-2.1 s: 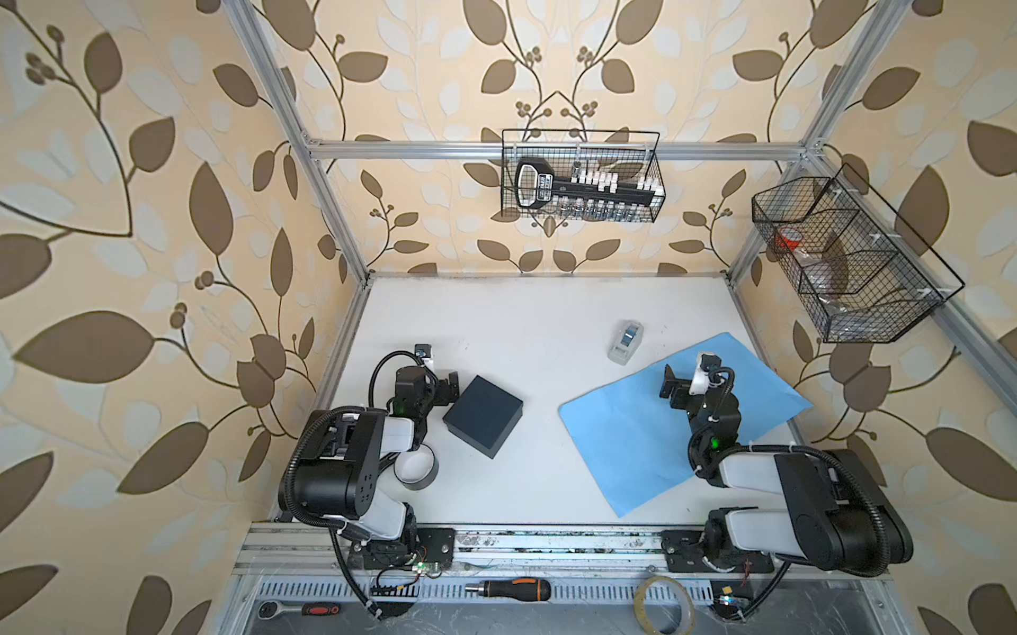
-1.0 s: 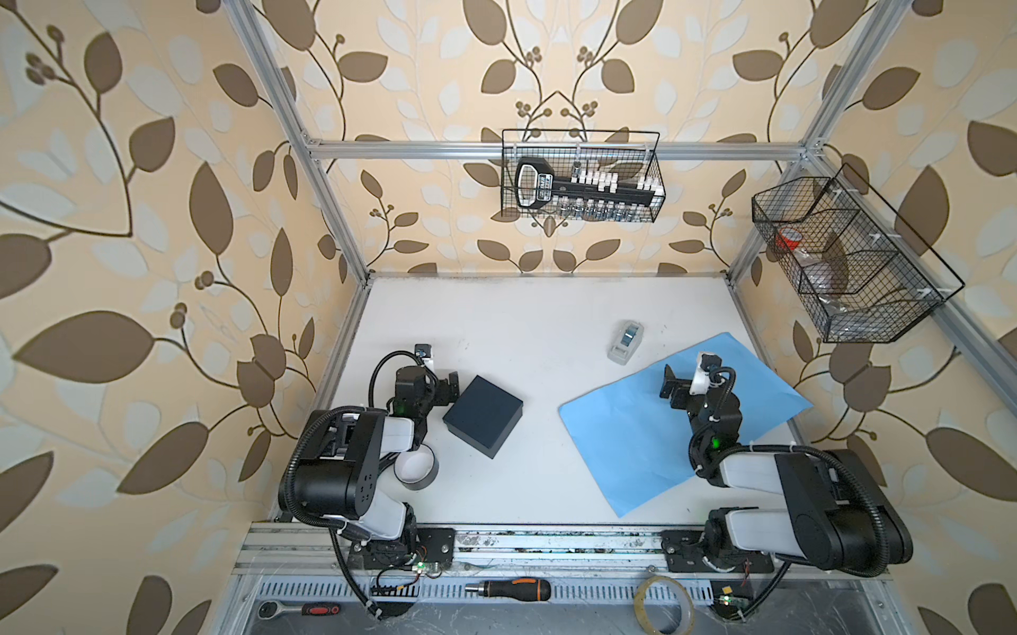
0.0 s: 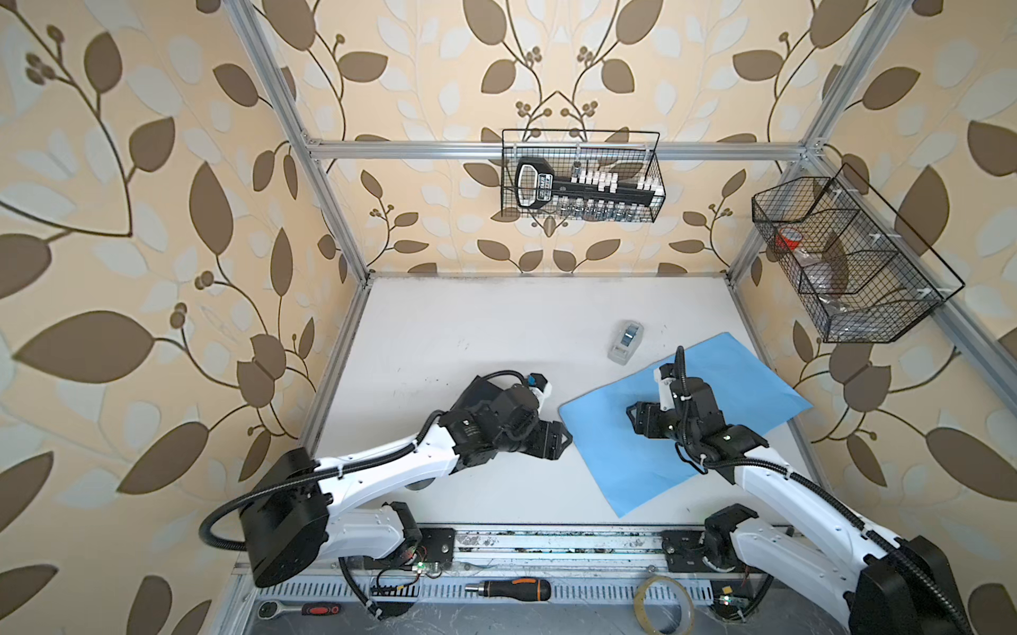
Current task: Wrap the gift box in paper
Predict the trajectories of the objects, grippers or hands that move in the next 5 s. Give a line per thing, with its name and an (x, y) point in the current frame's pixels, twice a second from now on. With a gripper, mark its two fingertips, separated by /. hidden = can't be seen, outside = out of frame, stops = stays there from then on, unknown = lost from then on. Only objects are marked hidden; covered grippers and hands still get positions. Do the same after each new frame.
dark navy gift box: (483, 416) (469, 405) (456, 394) (456, 394) (456, 394) (456, 394) (456, 394) (456, 394) (454, 394) (454, 394) (443, 397)
blue wrapping paper: (679, 419) (679, 419) (679, 419) (679, 419) (664, 418) (623, 415) (601, 413) stops
left gripper: (572, 437)/(566, 448) (531, 419)/(528, 438) (574, 406)/(570, 418) (583, 409)/(576, 422) (568, 401)/(562, 415) (540, 373)/(530, 387) (502, 350)/(490, 362) (457, 345)/(447, 354) (451, 384)/(450, 400) (442, 386)/(443, 398) (423, 367)/(431, 376)
right gripper: (628, 408)/(629, 418) (625, 414)/(625, 424) (621, 416)/(621, 425) (621, 429)/(621, 439) (617, 427)/(615, 434) (615, 409)/(614, 415) (604, 405)/(602, 412) (555, 406)/(555, 414) (477, 383)/(480, 395) (464, 383)/(467, 392) (461, 386)/(464, 397)

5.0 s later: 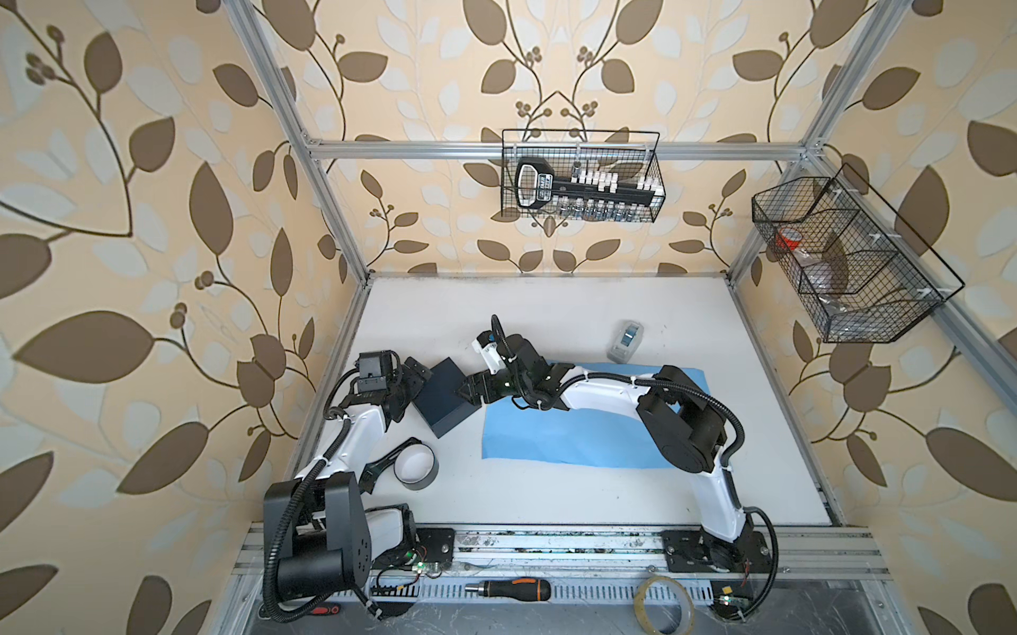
dark navy gift box: (443, 397) (443, 397) (454, 394) (464, 385) (470, 379) (518, 389) (580, 399) (604, 402) stops
blue wrapping paper: (601, 413) (601, 413) (604, 413) (610, 413) (617, 413) stops
left gripper: (423, 367)/(431, 376) (434, 383)/(437, 394) (440, 381)/(445, 392) (452, 374)/(456, 385) (458, 370)/(461, 381) (507, 371)/(510, 383) (572, 372)/(573, 386) (581, 376)/(583, 388) (556, 380)/(561, 390) (516, 380)/(521, 388) (514, 387)/(518, 395)
right gripper: (461, 386)/(464, 397) (454, 383)/(458, 394) (464, 370)/(467, 381) (476, 361)/(478, 372) (481, 357)/(483, 368) (534, 374)/(534, 385) (598, 393)/(597, 403) (630, 393)/(627, 402) (644, 384)/(642, 391) (641, 390)/(639, 396) (637, 390)/(635, 398)

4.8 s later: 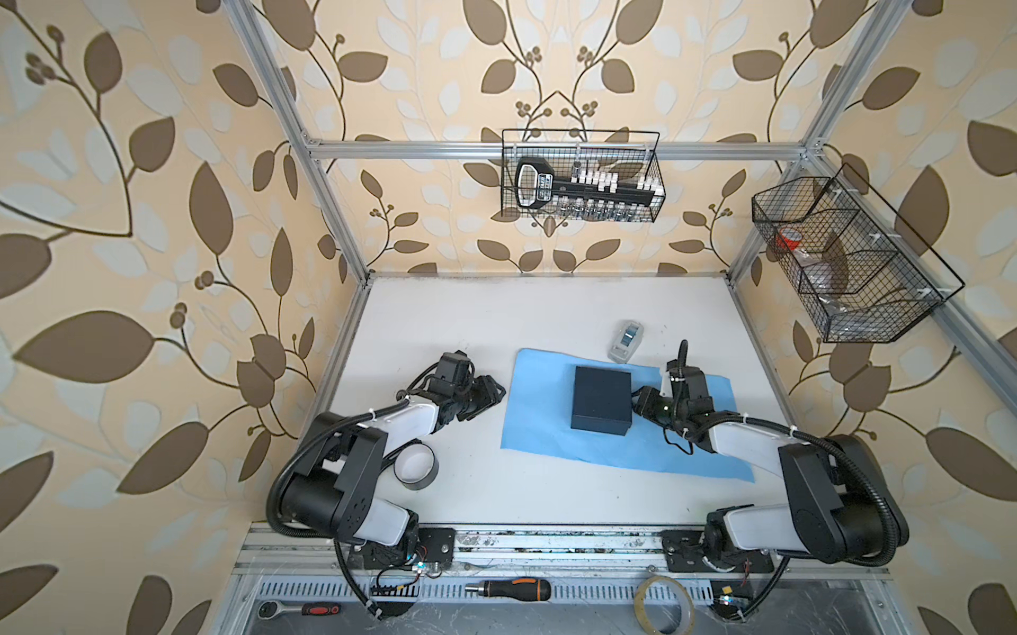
dark navy gift box: (602, 400) (598, 400) (586, 399) (567, 401) (554, 404) (551, 405) (544, 404) (534, 404) (525, 403) (532, 402) (537, 402)
blue wrapping paper: (623, 414) (619, 414) (607, 414) (590, 418) (579, 419) (577, 419) (569, 419) (560, 418) (550, 418) (560, 415) (566, 414)
left gripper: (501, 386)/(505, 394) (534, 390)/(536, 398) (532, 392)/(532, 401) (496, 397)/(497, 407) (484, 392)/(484, 405) (501, 396)/(502, 406) (499, 393)/(500, 403) (491, 389)/(491, 400) (483, 385)/(482, 396) (491, 394)/(492, 404) (495, 399)/(496, 408)
right gripper: (632, 394)/(629, 402) (645, 385)/(643, 392) (639, 390)/(635, 397) (605, 391)/(602, 398) (601, 385)/(598, 393) (616, 389)/(613, 397) (614, 390)/(611, 398) (606, 389)/(603, 397) (599, 388)/(596, 395) (612, 381)/(608, 388) (617, 380)/(613, 386)

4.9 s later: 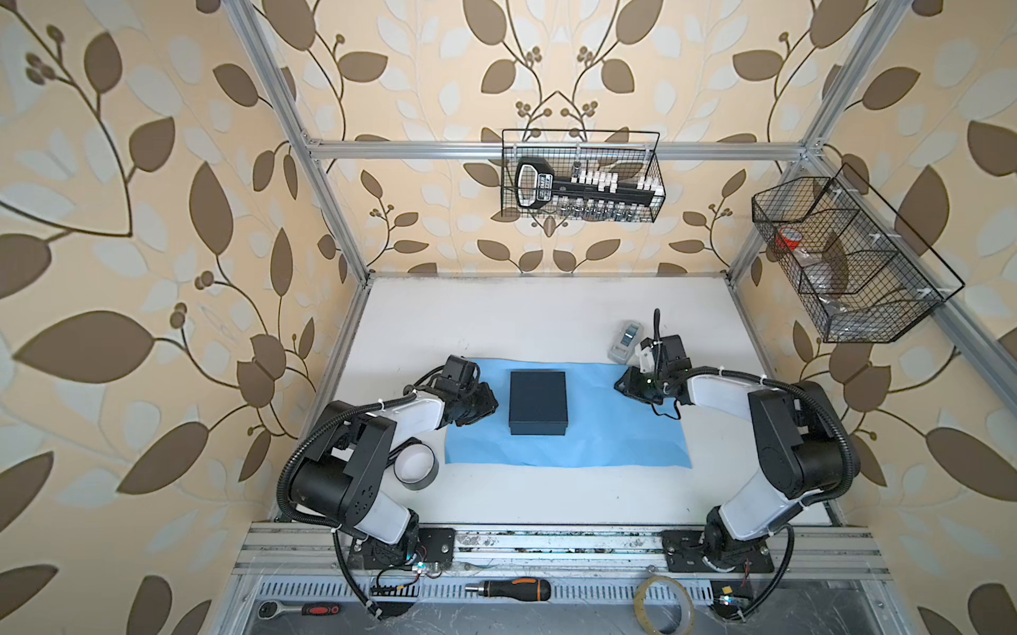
dark navy gift box: (537, 402) (537, 402) (537, 402) (537, 402) (537, 402) (538, 402) (539, 402) (547, 402) (555, 403) stops
left gripper: (496, 398)/(497, 408) (487, 402)/(488, 412) (483, 401)/(485, 411) (493, 388)/(496, 399) (503, 377)/(507, 388) (512, 384)/(516, 396) (522, 391)/(525, 403) (530, 391)/(533, 404) (539, 391)/(541, 404) stops
right gripper: (618, 379)/(613, 386) (612, 384)/(608, 391) (602, 388)/(599, 396) (585, 390)/(582, 399) (569, 392)/(565, 402) (565, 394)/(561, 403) (561, 395)/(558, 405) (567, 396)/(564, 406) (573, 397)/(570, 407) stops

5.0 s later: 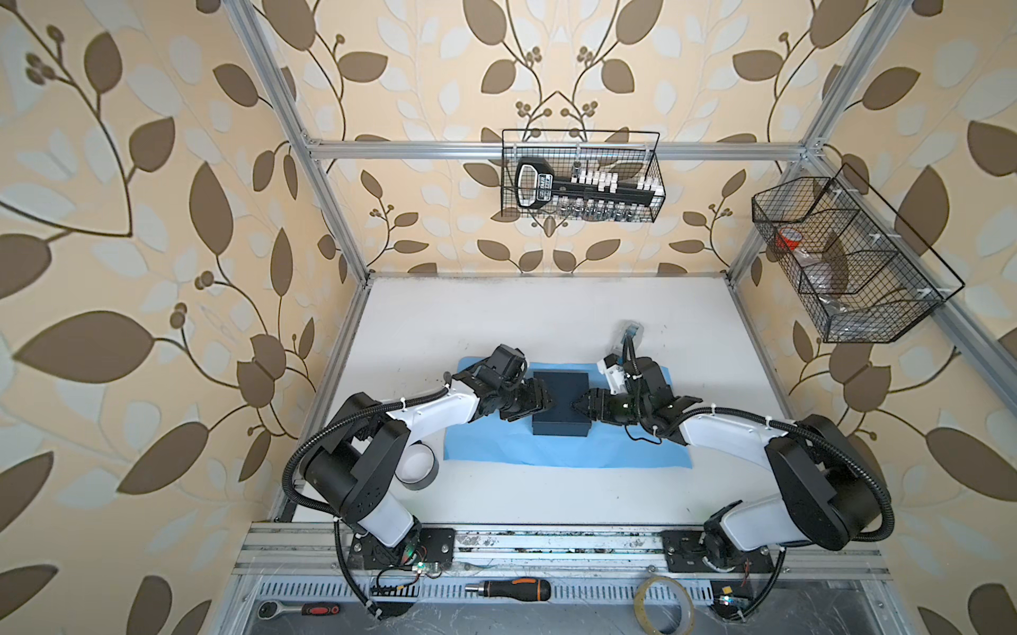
blue wrapping paper: (566, 416) (566, 416) (566, 416) (564, 415) (558, 416) (558, 416) (558, 416) (558, 416) (557, 415) (556, 414) (546, 413)
left gripper: (545, 391)/(547, 405) (534, 379)/(538, 391) (518, 378)/(524, 388) (505, 389)/(510, 398) (494, 394)/(499, 402) (496, 381)/(502, 389) (510, 378)/(516, 387) (510, 378)/(516, 387) (511, 379)/(517, 389) (511, 379)/(517, 389) (523, 374)/(530, 384)
right gripper: (577, 398)/(574, 408) (579, 394)/(577, 404) (595, 386)/(592, 394) (611, 383)/(608, 389) (607, 389)/(604, 395) (626, 379)/(623, 386) (653, 418)/(650, 427) (649, 435)/(646, 444) (652, 434)/(650, 444) (658, 429)/(658, 440) (635, 419)/(637, 428)

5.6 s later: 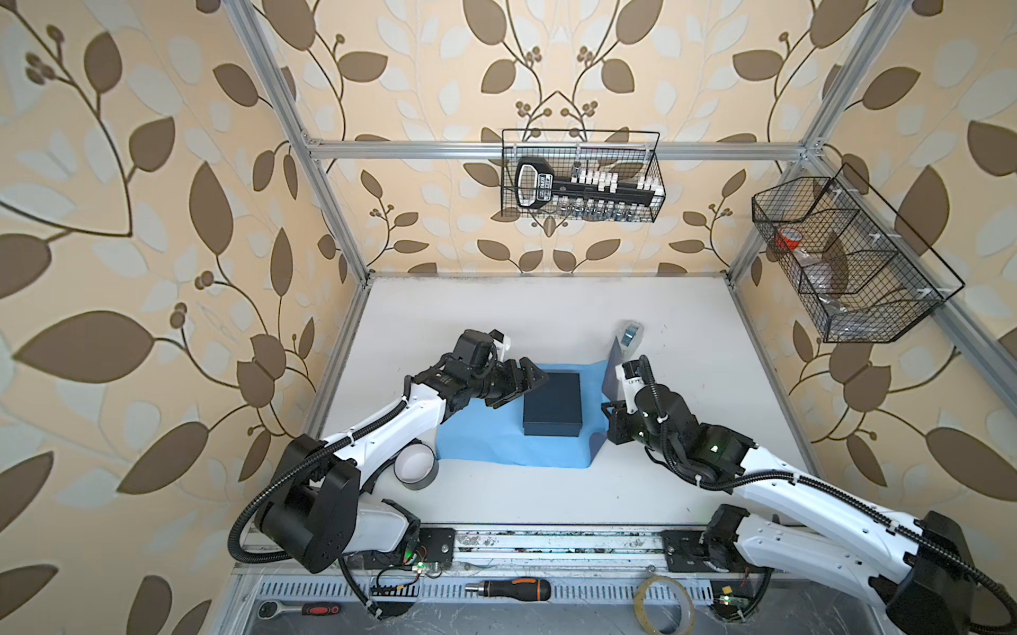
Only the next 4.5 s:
left gripper: (542, 370)/(548, 379) (548, 370)/(555, 379) (542, 379)/(548, 389) (540, 381)/(546, 390) (538, 382)/(544, 392) (546, 377)/(552, 387) (561, 368)/(567, 378) (562, 364)/(568, 373) (557, 367)/(563, 377) (552, 370)/(557, 379)
right gripper: (602, 405)/(607, 413) (613, 406)/(615, 418) (639, 413)/(639, 425) (629, 419)/(630, 431) (619, 425)/(620, 436) (600, 425)/(602, 436) (576, 422)/(578, 433) (564, 423)/(567, 434) (560, 425)/(563, 436) (554, 428)/(561, 442)

